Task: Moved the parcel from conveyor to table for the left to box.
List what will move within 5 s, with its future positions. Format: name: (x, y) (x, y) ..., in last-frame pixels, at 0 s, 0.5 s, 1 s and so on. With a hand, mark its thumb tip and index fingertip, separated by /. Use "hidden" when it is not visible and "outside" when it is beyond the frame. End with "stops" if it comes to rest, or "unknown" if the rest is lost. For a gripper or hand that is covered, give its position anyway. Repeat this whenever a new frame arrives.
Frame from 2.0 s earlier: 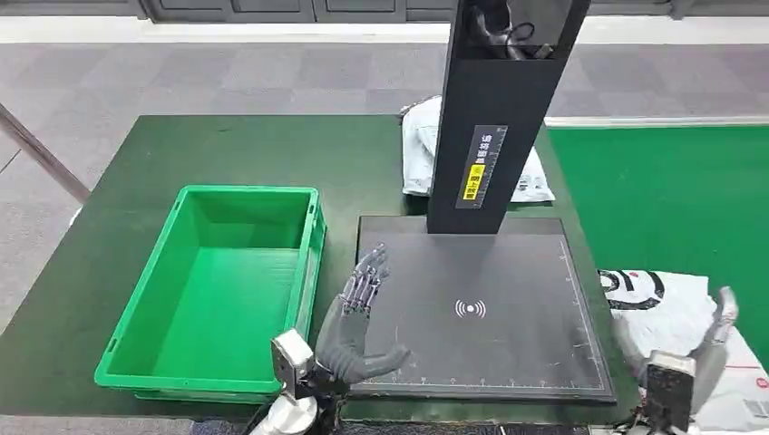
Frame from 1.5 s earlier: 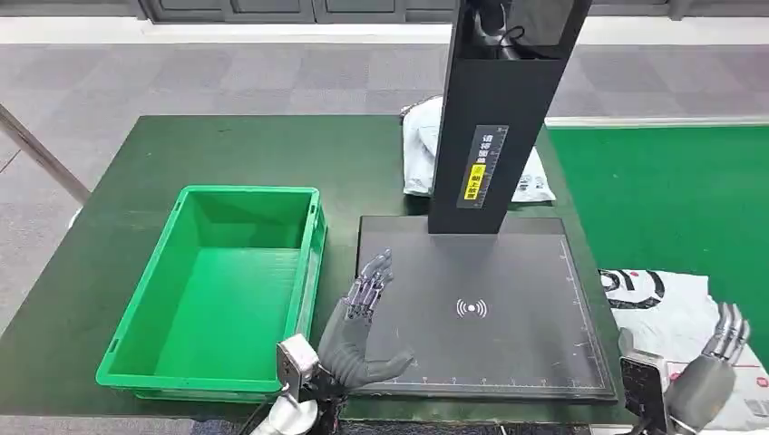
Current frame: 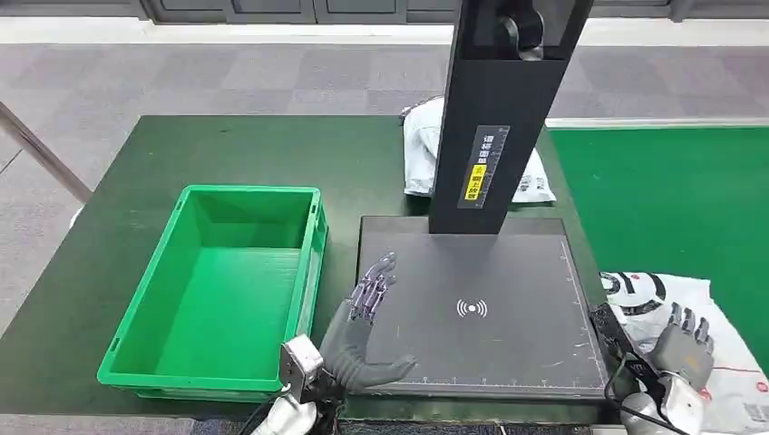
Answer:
white printed mailer bag: (690, 346) (692, 347) (694, 348) (697, 353) (699, 357) (707, 340) (717, 317) (706, 295) (594, 291) (460, 304) (454, 307)
white printed mailer bag: hidden hidden hidden hidden (767, 284) hidden hidden hidden (764, 298) (762, 305) (760, 310)
left robot hand: (415, 359)/(394, 255) (415, 359)/(395, 254) (416, 358)/(396, 254) (420, 358)/(403, 255) (424, 358)/(409, 256) (423, 359)/(406, 257) (421, 361)/(401, 259) (420, 363)/(400, 260) (405, 338)/(358, 235) (362, 298)/(259, 195) (347, 305)/(238, 200)
right robot hand: (631, 340)/(675, 304) (643, 347)/(688, 314) (655, 354)/(702, 323) (660, 360)/(703, 341) (666, 365)/(705, 358) (681, 364)/(719, 354) (698, 360)/(735, 345) (697, 348)/(733, 336) (599, 332)/(625, 317) (469, 332)/(479, 286) (484, 327)/(504, 268)

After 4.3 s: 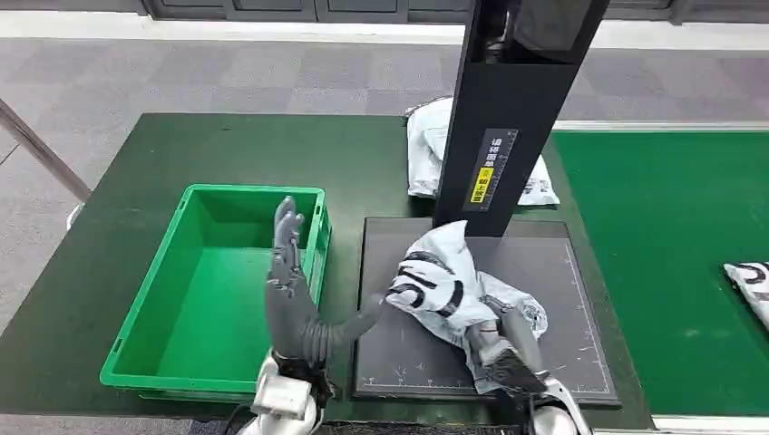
white printed mailer bag: (465, 302) (453, 306) (454, 307) (456, 307) (457, 308) (457, 308) (455, 309) (452, 311) (448, 314) (453, 308) (419, 258)
white printed mailer bag: (763, 303) (761, 308) (760, 314) (760, 320) (759, 325) (756, 328) (752, 330) (747, 330) (740, 330) (733, 330) (725, 329)
left robot hand: (381, 298)/(291, 198) (333, 297)/(210, 191) (368, 317)/(280, 213) (404, 338)/(350, 234) (433, 352)/(410, 251) (437, 342)/(429, 250) (437, 335)/(441, 258) (432, 330)/(440, 282) (430, 327)/(434, 293) (433, 320)/(429, 290) (399, 288)/(381, 261)
right robot hand: (478, 329)/(490, 298) (454, 336)/(461, 267) (529, 313)/(569, 270) (604, 289)/(676, 274) (665, 272)/(761, 280) (670, 282)/(757, 299) (666, 286)/(753, 305) (649, 284)/(749, 291) (639, 284)/(742, 287) (635, 285)/(736, 287) (634, 291)/(734, 293)

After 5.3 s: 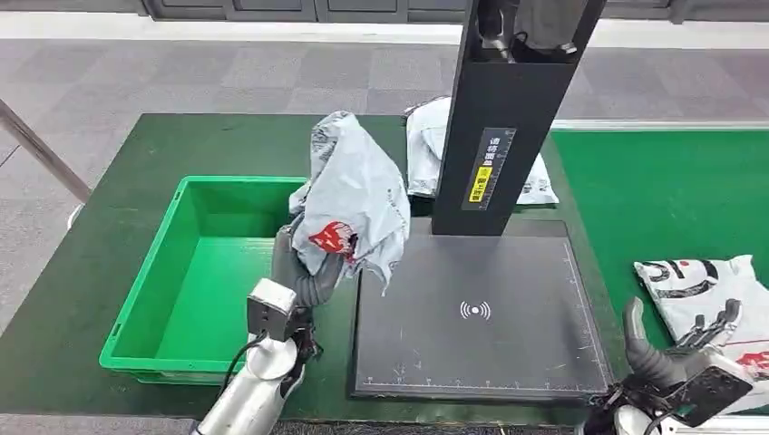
white printed mailer bag: (351, 201) (300, 198) (178, 196) (177, 202) (171, 198) (147, 190) (147, 214) (287, 209) (287, 222) (256, 241) (250, 242)
white printed mailer bag: (721, 328) (711, 327) (702, 326) (693, 328) (687, 329) (681, 330) (673, 333) stops
green plastic bin: (219, 276) (219, 276) (219, 276) (222, 276) (223, 277) (223, 278) (220, 281) (216, 282) (215, 282) (202, 276) (201, 274)
left robot hand: (339, 255)/(310, 228) (294, 255)/(264, 225) (196, 238)/(162, 228) (195, 233)/(162, 228) (211, 229)/(163, 221) (228, 225)/(153, 213) (220, 226)/(154, 214) (330, 250)/(266, 209) (326, 255)/(260, 220) (223, 237)/(129, 227) (188, 221)/(64, 201)
right robot hand: (634, 300)/(734, 302) (646, 311)/(751, 316) (656, 329)/(763, 341) (657, 332)/(764, 347) (656, 333)/(763, 349) (657, 333)/(764, 350) (660, 333)/(765, 350) (661, 333)/(767, 351) (661, 333)/(767, 351) (666, 333)/(767, 359) (660, 329)/(765, 349)

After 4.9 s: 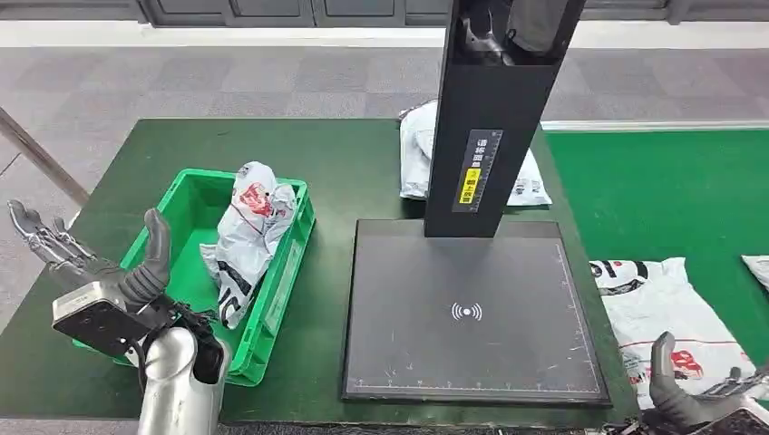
white printed mailer bag: (669, 328) (669, 328) (670, 328) (670, 328) (666, 326) (657, 325) (647, 329) (644, 327) (649, 323) (660, 320) (662, 322)
white printed mailer bag: (764, 274) (764, 280) (764, 287) (764, 295) (764, 305) (762, 318) (759, 327) (755, 330) (750, 330) (747, 329) (744, 329)
left robot hand: (154, 213)/(14, 203) (324, 256)/(261, 192) (353, 294)/(294, 211) (365, 299)/(307, 212) (383, 301)/(330, 207) (395, 301)/(348, 208) (408, 294)/(364, 202) (410, 295)/(366, 202) (401, 303)/(358, 211) (398, 306)/(354, 215) (394, 306)/(351, 216)
right robot hand: (667, 334)/(767, 364) (632, 309)/(756, 290) (668, 318)/(763, 280) (673, 335)/(740, 292) (657, 342)/(693, 302) (639, 340)/(666, 300) (631, 345)/(651, 314) (629, 344)/(651, 319) (652, 342)/(678, 304) (695, 341)/(729, 280) (714, 336)/(759, 276)

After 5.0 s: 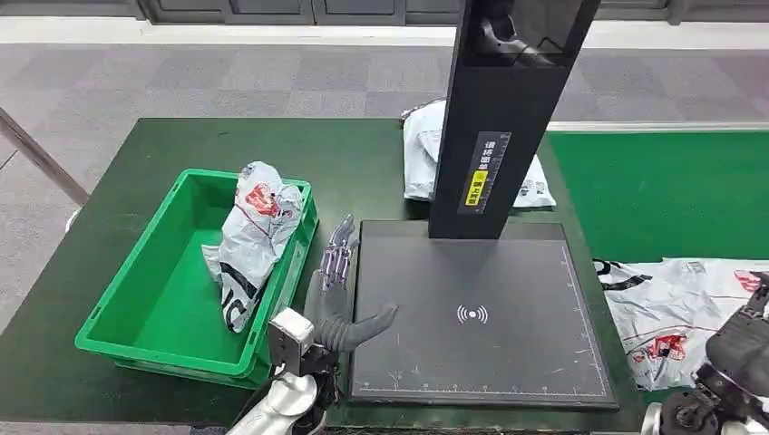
white printed mailer bag: (255, 243) (255, 243) (257, 242) (257, 242) (255, 243) (249, 244) (244, 245) (235, 246) (231, 246) (235, 242) (242, 241)
white printed mailer bag: (662, 322) (662, 322) (663, 322) (657, 320) (645, 316) (631, 312) (625, 310) (621, 310) (622, 307) (628, 281) (624, 233)
white printed mailer bag: (744, 329) (738, 329) (733, 332) (726, 331) (714, 327) (701, 323) (690, 323) (681, 320) stops
green plastic bin: (204, 276) (204, 276) (207, 274) (206, 274) (204, 276) (197, 278) (192, 279) (183, 281) (181, 279) (186, 275) (193, 273)
left robot hand: (394, 306)/(351, 216) (393, 306)/(348, 216) (398, 310)/(353, 217) (405, 312)/(362, 216) (409, 303)/(367, 205) (412, 299)/(369, 200) (411, 296)/(367, 200) (408, 298)/(363, 200) (403, 299)/(358, 202) stops
right robot hand: (714, 336)/(759, 276) (672, 269)/(747, 228) (650, 320)/(706, 267) (642, 333)/(689, 294) (628, 329)/(666, 291) (616, 321)/(642, 299) (611, 318)/(637, 302) (615, 315)/(643, 302) (624, 314)/(653, 300) (639, 296)/(667, 283) (646, 258)/(675, 242)

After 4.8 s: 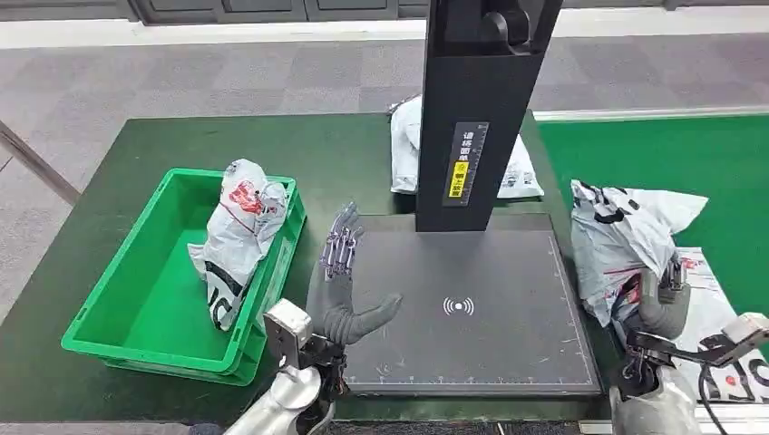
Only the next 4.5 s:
white printed mailer bag: (630, 249) (615, 209) (440, 303) (434, 366) stops
left robot hand: (399, 296)/(353, 202) (398, 297)/(352, 203) (392, 294)/(350, 199) (393, 302)/(351, 204) (393, 304)/(352, 206) (391, 313)/(349, 215) (390, 317)/(348, 219) (398, 327)/(359, 224) (412, 353)/(382, 234) (449, 391)/(445, 275)
right robot hand: (645, 272)/(673, 260) (646, 238)/(679, 216) (493, 302)/(497, 266) (459, 338)/(439, 310) (458, 345)/(430, 307) (489, 286)/(466, 267) (574, 247)/(547, 244) (687, 236)/(654, 215) (767, 282)/(763, 181) (767, 288)/(761, 210)

